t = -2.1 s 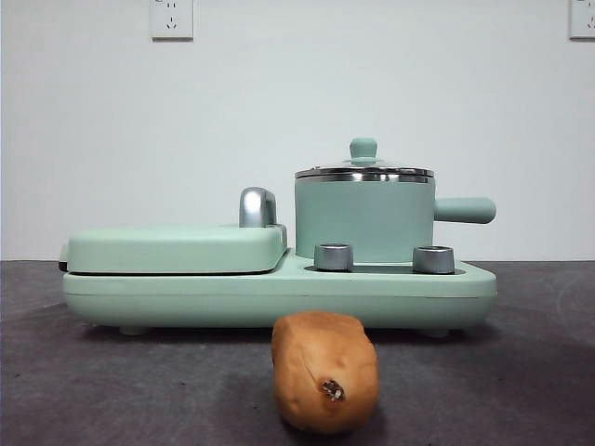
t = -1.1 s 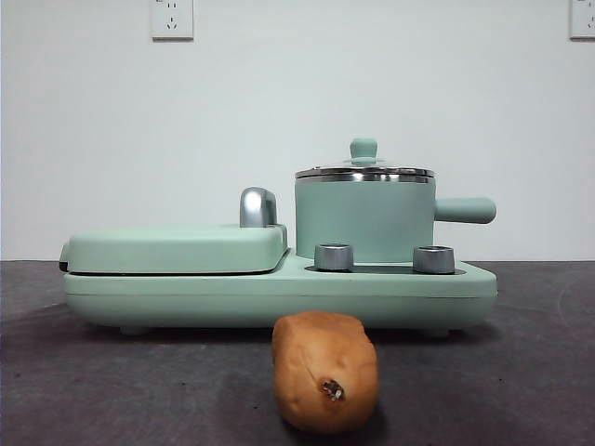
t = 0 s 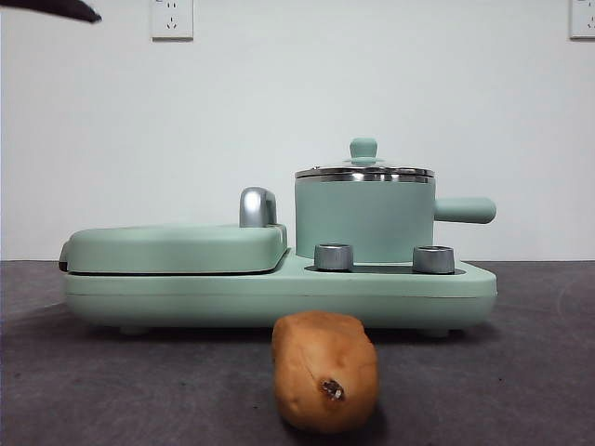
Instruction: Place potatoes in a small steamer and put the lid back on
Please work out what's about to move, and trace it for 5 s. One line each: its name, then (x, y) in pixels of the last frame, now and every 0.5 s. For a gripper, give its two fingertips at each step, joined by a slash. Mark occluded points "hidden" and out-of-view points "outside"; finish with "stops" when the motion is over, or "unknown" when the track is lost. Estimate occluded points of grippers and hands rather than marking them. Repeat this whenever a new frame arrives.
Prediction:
glass lid with green knob: (364, 164) (364, 164) (364, 164) (364, 164) (364, 164) (365, 164) (351, 141) (311, 91) (208, 47) (188, 27) (185, 30)
left gripper: (100, 19)/(125, 0) (180, 34)/(226, 2) (272, 84)/(334, 35) (331, 149)/(390, 131) (354, 156)/(401, 146) (355, 157)/(386, 153) (341, 130)/(367, 127) (300, 72)/(328, 68) (195, 25)/(227, 20) (175, 3)/(206, 0) (173, 6)/(205, 0)
right gripper: outside outside outside outside outside outside outside (572, 47)/(586, 112) (330, 149)/(446, 207) (264, 313)/(403, 340) (275, 373)/(374, 365)

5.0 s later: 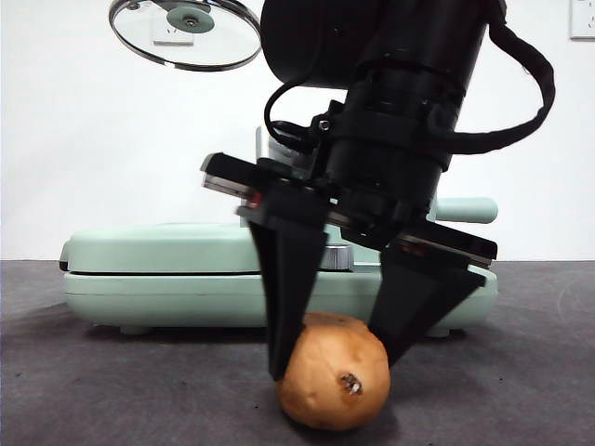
glass lid with green knob: (185, 30) (184, 31) (186, 31) (190, 30) (200, 27) (239, 13) (285, 27) (332, 79) (363, 139) (369, 151) (368, 157)
orange-brown potato: (333, 372) (294, 227) (344, 92) (371, 190) hidden hidden hidden hidden hidden hidden hidden
left gripper: (173, 6)/(205, 0) (172, 7)/(204, 1) (174, 6)/(206, 1) (177, 4)/(209, 0) (187, 1)/(219, 0) (226, 0)/(258, 0) (271, 12)/(302, 9) (318, 59)/(348, 54) (351, 122)/(380, 118) (356, 135)/(385, 132) (356, 145)/(384, 142)
right gripper: (276, 379)/(376, 371) (252, 234)/(331, 229) (317, 92)/(370, 96) (351, 188)/(388, 189) (351, 145)/(411, 157) outside outside outside outside outside outside

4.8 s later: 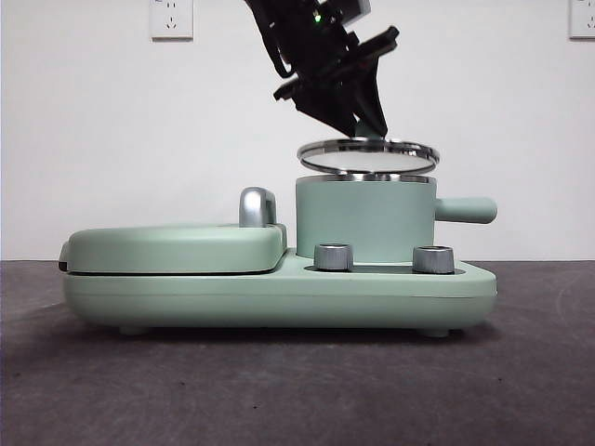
glass lid with green knob: (369, 153) (366, 164) (363, 163) (363, 163) (363, 163) (365, 163) (365, 163) (365, 163) (366, 162) (367, 162) (356, 97)
left gripper: (357, 139)/(386, 136) (354, 155)/(382, 152) (352, 155)/(381, 152) (337, 157)/(398, 147) (323, 155)/(389, 136) (327, 159)/(392, 145) (332, 162)/(396, 150) (350, 157)/(389, 151) (356, 156)/(387, 153) (358, 156)/(388, 153) (344, 81)/(373, 76)

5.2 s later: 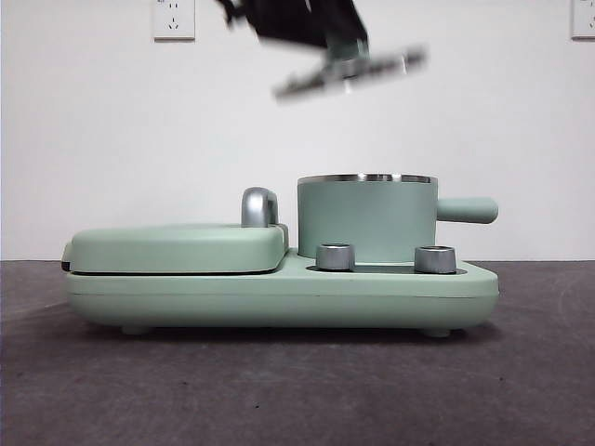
glass lid with green knob: (351, 70) (368, 125) (371, 136) (363, 158) (364, 163) stops
left gripper: (337, 48)/(366, 43) (357, 110)/(385, 104) (360, 123)/(387, 117) (355, 146)/(381, 141) (357, 151)/(383, 150) (357, 155)/(393, 154) (333, 103)/(391, 88) (311, 49)/(380, 21) outside (0, 144)/(23, 116) outside

